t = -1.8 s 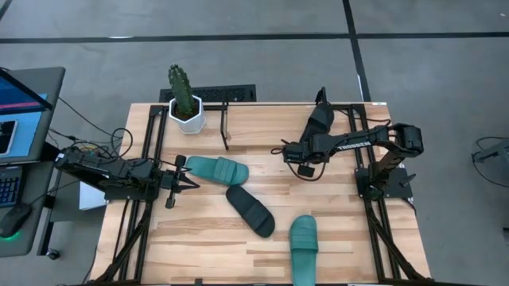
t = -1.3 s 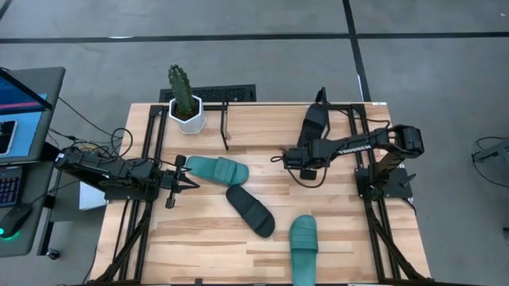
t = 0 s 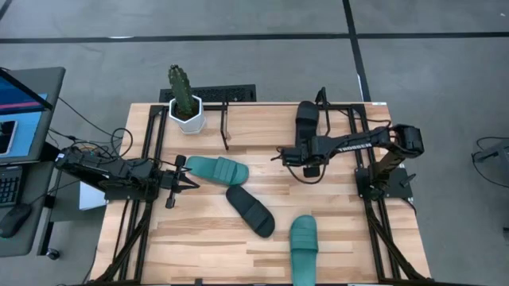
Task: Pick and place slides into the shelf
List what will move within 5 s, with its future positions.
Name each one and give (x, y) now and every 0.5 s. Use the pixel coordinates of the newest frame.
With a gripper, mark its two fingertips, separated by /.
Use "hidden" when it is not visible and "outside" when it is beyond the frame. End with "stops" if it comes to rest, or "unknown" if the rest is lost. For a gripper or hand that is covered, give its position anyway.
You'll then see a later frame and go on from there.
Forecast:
robot's right gripper: (306, 149)/(306, 149) (308, 146)/(308, 146) (309, 147)/(309, 145) (314, 148)/(314, 142) (307, 148)/(306, 144) (286, 141)/(286, 141) (290, 146)/(290, 146) (292, 150)/(292, 150) (295, 146)/(295, 146) (301, 144)/(301, 144) (297, 147)/(297, 147)

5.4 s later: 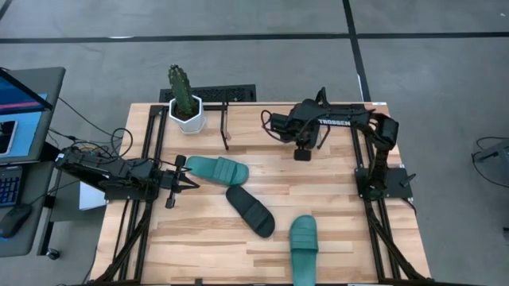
robot's right gripper: (306, 143)/(306, 143) (297, 148)/(297, 148) (299, 147)/(299, 147) (311, 147)/(311, 147) (305, 145)/(305, 145) (294, 131)/(294, 131) (293, 119)/(293, 119) (291, 119)/(291, 119) (291, 118)/(291, 118) (299, 117)/(299, 117) (271, 113)/(271, 113)

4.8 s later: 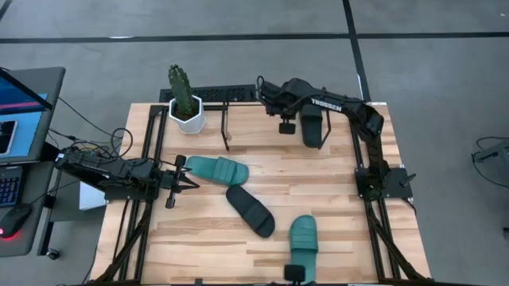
robot's left gripper: (200, 187)/(200, 187) (200, 187)/(200, 187) (200, 187)/(200, 187) (200, 187)/(200, 187) (200, 187)/(200, 187) (198, 181)/(198, 181) (202, 179)/(202, 179) (214, 205)/(214, 205) (234, 243)/(234, 243) (248, 229)/(248, 229) (248, 234)/(248, 234)
robot's right gripper: (287, 115)/(287, 115) (263, 116)/(263, 116) (280, 152)/(280, 152) (285, 184)/(285, 184) (290, 185)/(290, 185) (288, 192)/(288, 192) (288, 194)/(288, 194) (290, 197)/(290, 197) (291, 202)/(291, 202) stops

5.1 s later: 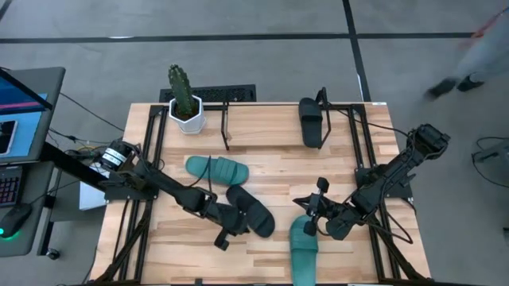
black slide sandal: (251, 211) (251, 211) (251, 207) (252, 202) (252, 198) (253, 197) (253, 197) (255, 198) (259, 199) (262, 201) (263, 202)
robot's left gripper: (250, 231)/(250, 231) (247, 227)/(247, 227) (249, 235)/(249, 235) (265, 216)/(265, 216) (276, 172)/(276, 172) (237, 184)/(237, 184) (213, 183)/(213, 183) (216, 190)/(216, 190) (235, 213)/(235, 213) (250, 207)/(250, 207) (242, 204)/(242, 204)
robot's right gripper: (293, 200)/(293, 200) (293, 201)/(293, 201) (295, 205)/(295, 205) (298, 209)/(298, 209) (297, 207)/(297, 207) (298, 207)/(298, 207) (298, 207)/(298, 207) (298, 207)/(298, 207) (298, 207)/(298, 207) (296, 211)/(296, 211) (270, 226)/(270, 223)

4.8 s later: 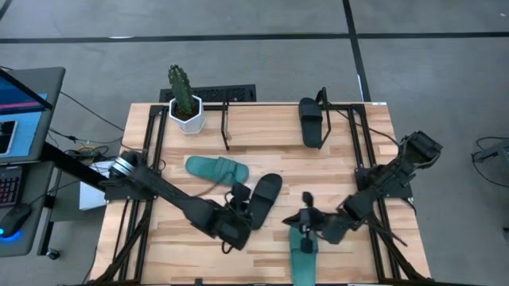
black slide sandal: (263, 202) (263, 202) (264, 201) (265, 200) (266, 199) (271, 200) (288, 200) (275, 187) (270, 172) (274, 158) (272, 151)
robot's left gripper: (248, 203)/(248, 203) (227, 210)/(227, 210) (210, 216)/(210, 216) (203, 223)/(203, 223) (202, 224)/(202, 224) (202, 224)/(202, 224) (202, 224)/(202, 224) (203, 220)/(203, 220) (205, 213)/(205, 213) (206, 212)/(206, 212) (206, 206)/(206, 206)
robot's right gripper: (282, 221)/(282, 221) (259, 231)/(260, 223) (252, 234)/(252, 225) (254, 234)/(254, 226) (256, 223)/(256, 222) (264, 228)/(264, 228) (282, 223)/(282, 223) (269, 214)/(269, 214) (269, 194)/(269, 194) (281, 188)/(281, 188) (283, 167)/(283, 167)

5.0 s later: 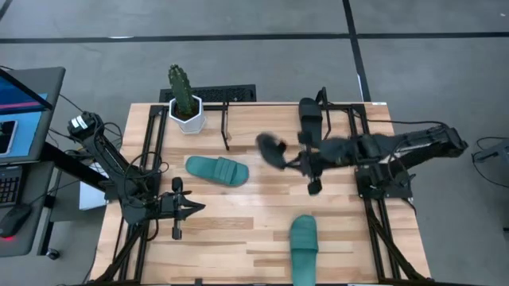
black slide sandal: (272, 151) (283, 130) (282, 118) (285, 115) (287, 113) (288, 118) (289, 122) (289, 123) (288, 125) stops
robot's left gripper: (206, 206)/(206, 206) (209, 197)/(209, 197) (212, 192)/(212, 192) stops
robot's right gripper: (283, 167)/(283, 167) (285, 139)/(285, 139) (282, 122)/(282, 122) (287, 112)/(287, 112) (292, 116)/(292, 116) (294, 126)/(294, 126) (295, 132)/(295, 132) (295, 131)/(295, 130) (295, 132)/(295, 128) (287, 139)/(287, 139) (274, 158)/(274, 158)

